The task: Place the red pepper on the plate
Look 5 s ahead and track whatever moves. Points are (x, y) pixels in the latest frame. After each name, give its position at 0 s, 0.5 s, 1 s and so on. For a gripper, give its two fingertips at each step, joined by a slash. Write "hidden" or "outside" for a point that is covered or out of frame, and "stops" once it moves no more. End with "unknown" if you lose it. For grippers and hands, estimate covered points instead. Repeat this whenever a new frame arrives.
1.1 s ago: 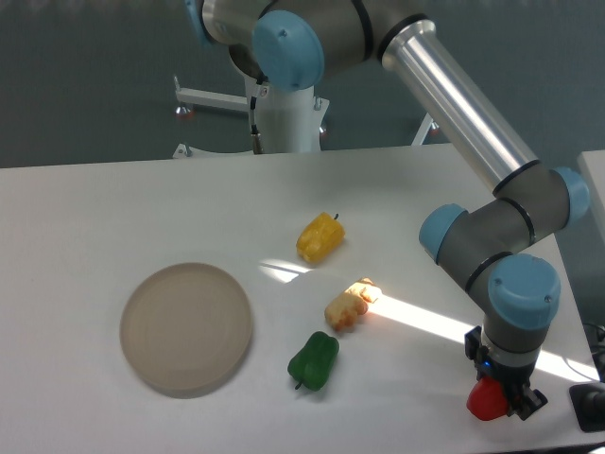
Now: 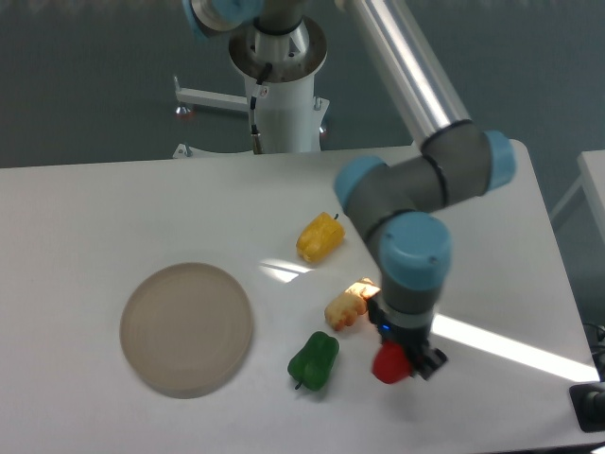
red bell pepper: (395, 358) (287, 322) (225, 306) (196, 307) (191, 319) stops
robot gripper: (381, 348)/(413, 371) (273, 312)/(304, 332) (210, 297)/(241, 315) (180, 299)/(211, 316) (175, 310)/(206, 327) (173, 313)/(203, 330) (173, 313)/(204, 330) (172, 313)/(204, 330) (169, 310)/(206, 330) (168, 302)/(212, 325) (203, 289)/(248, 314)

